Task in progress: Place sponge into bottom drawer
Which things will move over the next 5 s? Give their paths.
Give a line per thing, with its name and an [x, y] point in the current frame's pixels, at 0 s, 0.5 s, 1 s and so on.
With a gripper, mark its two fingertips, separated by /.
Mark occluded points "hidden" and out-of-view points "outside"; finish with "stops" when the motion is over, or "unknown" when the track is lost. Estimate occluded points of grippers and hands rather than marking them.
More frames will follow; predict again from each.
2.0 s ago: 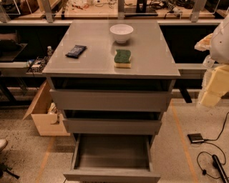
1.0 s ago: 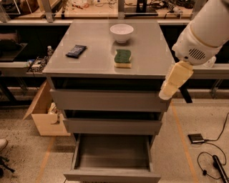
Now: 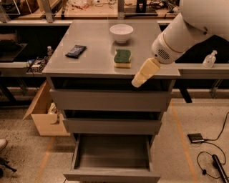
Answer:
green and yellow sponge: [123, 59] [123, 59] [123, 59] [123, 59] [123, 59] [123, 59] [123, 59] [126, 57] [128, 56] [131, 56] [133, 56]
robot gripper: [135, 84]/[157, 48] [129, 80]/[153, 47] [116, 71]/[144, 44] [106, 66]/[138, 44] [105, 64]/[140, 47] [109, 62]/[142, 52] [113, 64]/[141, 57] [119, 65]/[138, 58] [122, 64]/[136, 59] [127, 65]/[139, 59] [131, 66]/[142, 59]

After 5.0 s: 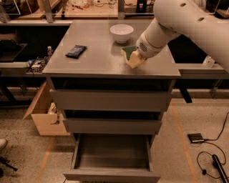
green and yellow sponge: [133, 56] [133, 58] [132, 61] [133, 68] [136, 84] [140, 100] [141, 106] [140, 120] [138, 133] [137, 139] [136, 145]
robot gripper: [131, 66]/[142, 59] [132, 69]/[142, 61] [132, 72]/[142, 62] [134, 79]/[143, 69] [139, 96]/[147, 85] [144, 113]/[151, 102] [145, 118]/[152, 107] [143, 131]/[149, 121] [141, 144]/[147, 135] [140, 150]/[145, 141] [138, 156]/[143, 147]

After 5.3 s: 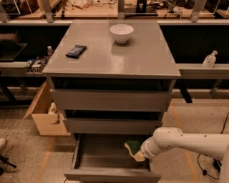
green and yellow sponge: [135, 149] [130, 156] [126, 159] [122, 159] [116, 157] [111, 155] [107, 153] [104, 152] [102, 152] [100, 152] [100, 154]
robot gripper: [137, 160]/[142, 150] [132, 166]/[137, 156] [129, 169]/[134, 159] [125, 168]/[130, 158] [118, 166]/[124, 156] [113, 165]/[119, 155] [108, 162]/[114, 153] [105, 161]/[110, 152] [103, 161]/[109, 152] [102, 162]/[109, 151] [102, 164]/[112, 149]

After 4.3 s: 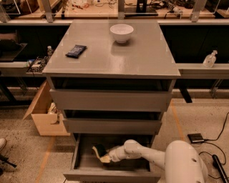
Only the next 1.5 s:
robot gripper: [102, 161]/[107, 152] [102, 163]/[111, 150] [102, 165]/[114, 148] [102, 167]/[117, 147]

